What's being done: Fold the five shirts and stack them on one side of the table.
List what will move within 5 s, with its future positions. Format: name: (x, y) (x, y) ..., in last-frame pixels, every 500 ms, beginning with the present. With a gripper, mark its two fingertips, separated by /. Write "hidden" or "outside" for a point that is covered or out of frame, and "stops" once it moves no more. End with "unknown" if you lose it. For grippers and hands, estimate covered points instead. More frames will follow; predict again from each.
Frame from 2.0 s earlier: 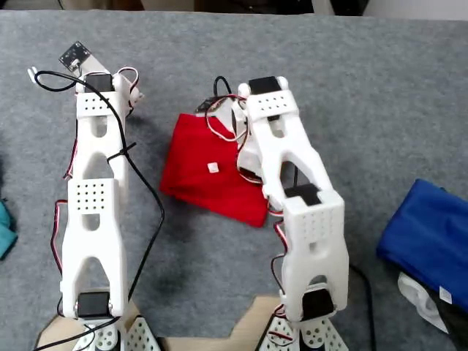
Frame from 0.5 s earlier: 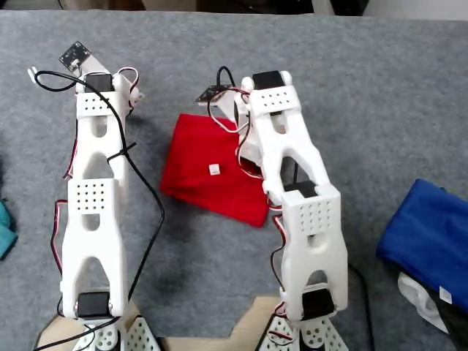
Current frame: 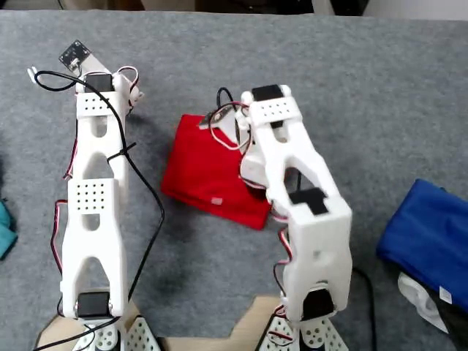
red folded shirt: (224, 168) (224, 168) (225, 168) (233, 167) (233, 167) (233, 167) (230, 160) (230, 155) stops
right gripper: (255, 196)/(265, 193) (273, 175)/(288, 172) (273, 149)/(288, 142) (285, 132)/(298, 127) (287, 138)/(301, 132) (289, 132)/(297, 128) (277, 116)/(283, 113) (272, 105)/(278, 103) (271, 102)/(277, 99) (265, 103)/(284, 95) (287, 82)/(309, 76)

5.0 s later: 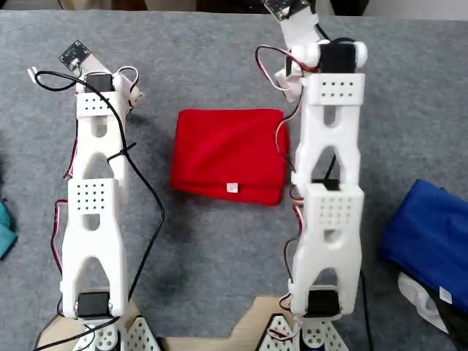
red folded shirt: (230, 155) (230, 155) (230, 155) (230, 155) (230, 155) (230, 155) (232, 148) (231, 142) (309, 125) (433, 166) (453, 219)
right gripper: (287, 82)/(309, 76) (291, 137)/(320, 128) (295, 173)/(327, 164) (281, 178)/(314, 170) (244, 175)/(278, 164) (244, 186)/(274, 171) (260, 170)/(269, 163) (263, 155)/(270, 150) (340, 132)/(347, 130) (450, 174)/(456, 176) outside

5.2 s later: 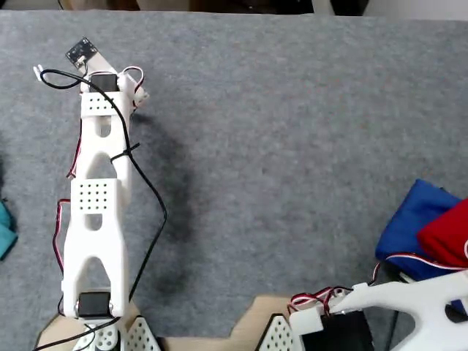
teal shirt: (1, 231) (1, 231) (1, 231) (1, 231) (1, 231) (1, 152) (55, 126) (130, 164) (175, 186) stops
left gripper: (123, 116)/(130, 115) (129, 116)/(136, 115) outside outside outside outside (48, 75)/(56, 70) (105, 122)/(147, 103) (91, 172)/(147, 144) (33, 205)/(80, 178) (59, 201)/(92, 182)
right gripper: outside outside outside (420, 223)/(448, 234) (406, 223)/(434, 230) (406, 223)/(434, 230) (406, 223)/(434, 230) (385, 220)/(416, 224) (338, 207)/(370, 204) (252, 184)/(281, 170) (191, 171)/(212, 155)

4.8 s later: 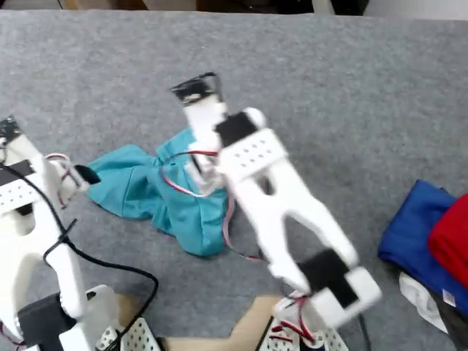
teal shirt: (175, 186) (175, 187) (219, 151) (274, 140) (289, 134) (307, 134) (311, 134) (308, 127) (301, 109) (294, 91) (283, 100)
left gripper: (55, 206)/(100, 181) (66, 193)/(79, 184) (69, 183)/(83, 171) (123, 148)/(136, 137) (178, 126)/(189, 122) (192, 123)/(202, 120) (163, 117)/(172, 114) (141, 112)/(150, 110) (144, 112)/(152, 109) (146, 112)/(155, 109) (87, 95)/(96, 91)
right gripper: (199, 174)/(225, 156) (180, 167)/(192, 154) (274, 113)/(281, 110) (322, 121)/(329, 119) (342, 124)/(349, 122) (357, 110)/(375, 109) (292, 108)/(311, 101) (256, 97)/(271, 88) (291, 67)/(303, 61) (327, 38)/(334, 35) (283, 41)/(290, 38)

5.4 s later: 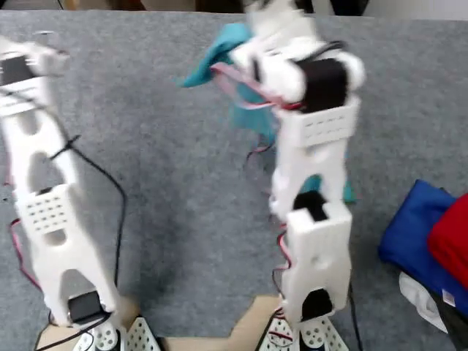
teal shirt: (274, 106) (128, 177) (174, 223) (189, 215) (203, 208) (207, 204) (207, 203) (207, 203) (208, 203) (209, 204) (205, 194)
left gripper: (40, 82)/(48, 78) outside outside outside (143, 150)/(167, 156) (159, 139)/(180, 134) (168, 137)/(184, 127) (171, 138)/(181, 131) (176, 137)/(183, 132) (182, 138)/(189, 134) (152, 126)/(158, 123)
right gripper: (247, 44)/(255, 40) (119, 121)/(126, 108) (192, 96)/(200, 91) (242, 110)/(250, 106) (293, 124)/(300, 121) (303, 127)/(310, 124) (303, 127)/(310, 124) (303, 127)/(310, 124) (303, 127)/(310, 124) (303, 127)/(310, 124) (311, 128)/(323, 119)

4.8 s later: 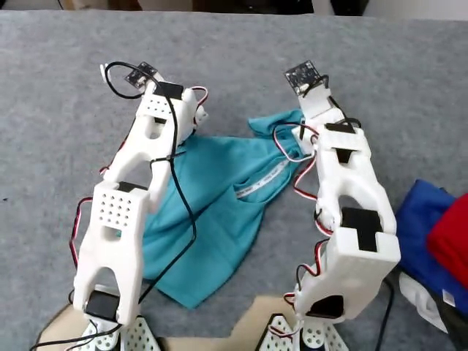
teal shirt: (209, 204) (199, 179) (190, 181) (190, 183) (197, 190) (203, 194) (203, 195) (204, 201) (205, 210) stops
left gripper: (186, 138)/(192, 135) (100, 109)/(107, 107) (82, 114)/(88, 111) (81, 128)/(88, 125) (82, 140)/(88, 137) (85, 151)/(91, 148) (85, 152)/(91, 149) (84, 158)/(90, 155) (82, 169)/(88, 166) (81, 167)/(88, 164) (81, 161)/(88, 158)
right gripper: (303, 127)/(310, 124) (322, 129)/(342, 111) (260, 126)/(282, 105) (244, 181)/(261, 166) (278, 227)/(292, 218) (294, 219)/(315, 208) (269, 132)/(290, 121) (254, 135)/(271, 124) (255, 153)/(268, 144) (255, 139)/(265, 133) (254, 119)/(261, 114)

